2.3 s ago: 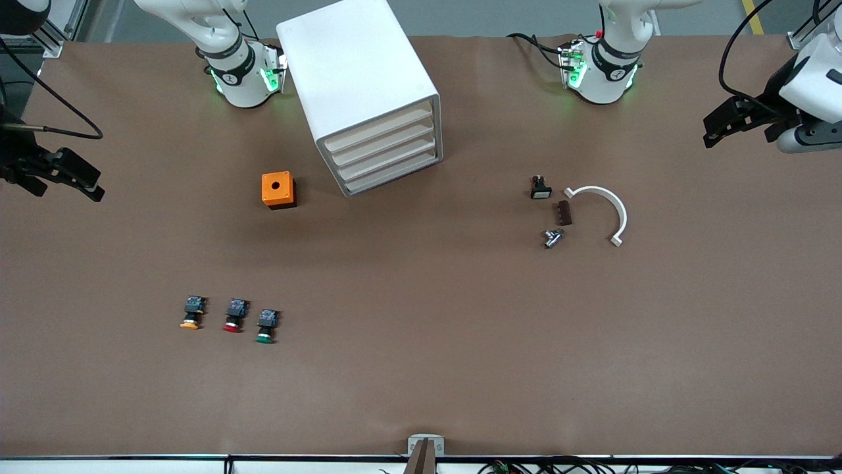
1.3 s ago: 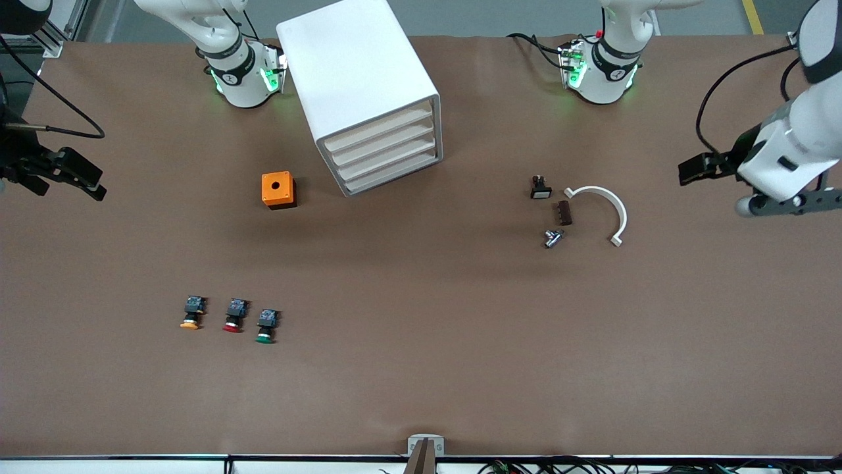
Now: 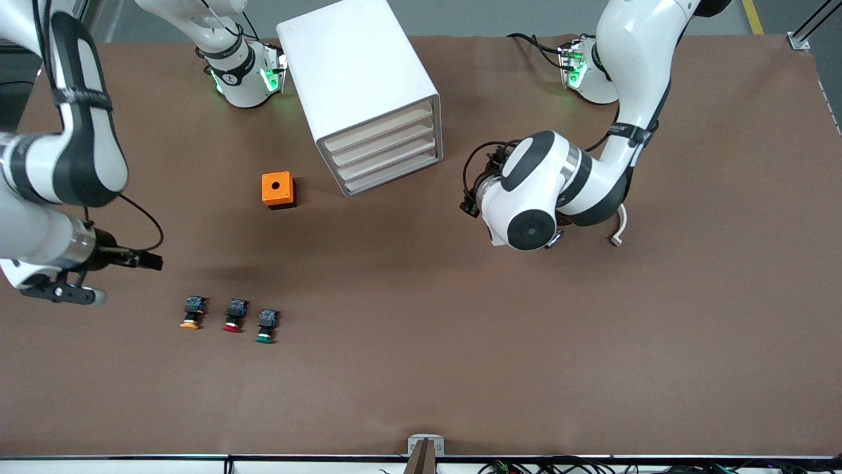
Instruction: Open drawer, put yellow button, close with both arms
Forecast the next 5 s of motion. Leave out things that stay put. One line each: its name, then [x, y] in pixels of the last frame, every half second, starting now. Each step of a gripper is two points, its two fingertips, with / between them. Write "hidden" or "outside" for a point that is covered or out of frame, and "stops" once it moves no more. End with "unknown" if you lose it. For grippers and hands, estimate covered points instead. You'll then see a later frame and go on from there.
yellow push button: [193, 312] [193, 312] [193, 312] [197, 306] [209, 286] [221, 267] [251, 244] [312, 217] [373, 189] [393, 180] [395, 180]
white drawer: [360, 82] [360, 82] [360, 82] [363, 88] [372, 106] [380, 124] [385, 136] stops
robot's left gripper: [467, 190]/[487, 156] [435, 171]/[435, 138] [415, 153]/[410, 130] [398, 129]/[395, 115] [398, 131]/[397, 127] [425, 176]/[425, 171] [435, 206]/[437, 179] [503, 237]/[513, 193] [546, 239]/[568, 198] [554, 233]/[582, 198] [553, 227]/[591, 204]
robot's right gripper: [117, 259]/[158, 265] [160, 285]/[195, 290] [180, 300]/[212, 305] [186, 303]/[205, 306] [188, 305]/[202, 307] [181, 278]/[196, 283] [266, 216]/[279, 229] [362, 169]/[370, 185] [392, 166]/[398, 182] [400, 168]/[407, 187] [329, 190]/[352, 224]

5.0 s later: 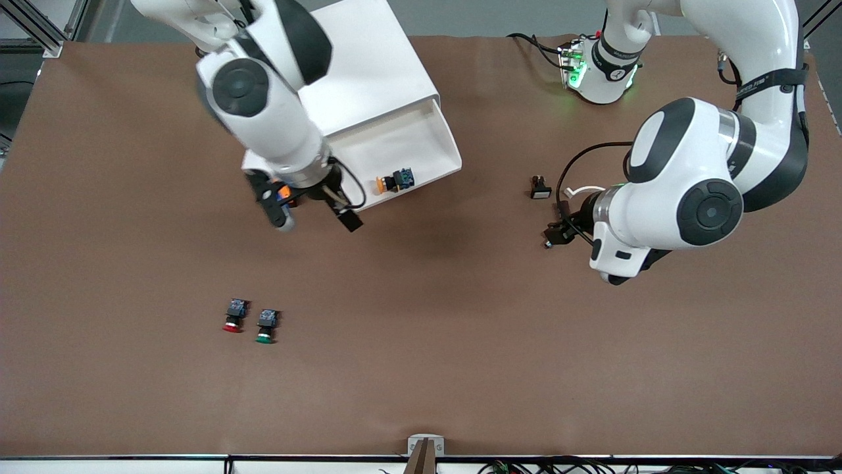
yellow push button: [395, 180] [395, 180] [395, 180] [395, 180] hidden hidden hidden [370, 128] stops
white drawer: [385, 136] [385, 136] [385, 136] [383, 130] [374, 112] [366, 93] [360, 82] stops
robot's left gripper: [553, 227]/[590, 203] [497, 218]/[541, 208] [427, 216]/[467, 211] [405, 203]/[441, 191] [384, 172]/[418, 158] [372, 153]/[405, 137] [383, 165]/[415, 147] [463, 208]/[499, 186] [559, 225]/[602, 203] [640, 202]/[691, 187] [691, 151]/[750, 145]
robot's right gripper: [335, 189]/[357, 223] [185, 239]/[221, 262] [60, 209]/[112, 215] [39, 190]/[91, 195] stops

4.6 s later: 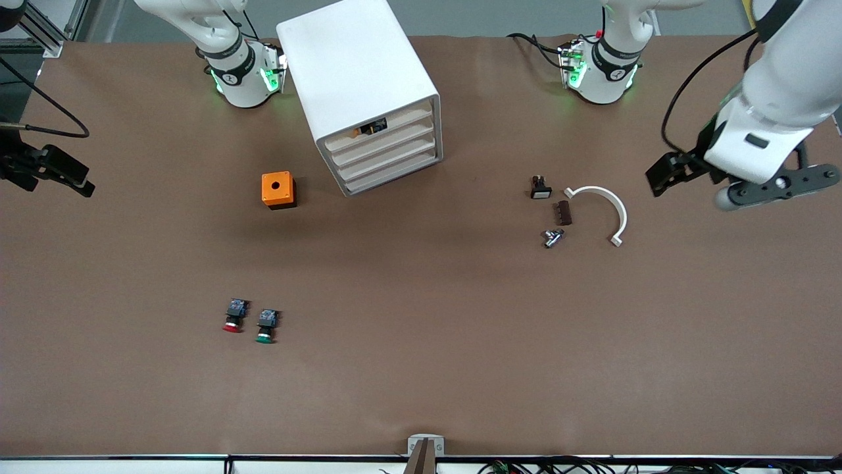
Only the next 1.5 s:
robot's left gripper: [656, 192]/[710, 179] [697, 141]/[755, 135] [703, 104]/[761, 99] [705, 110]/[763, 106]

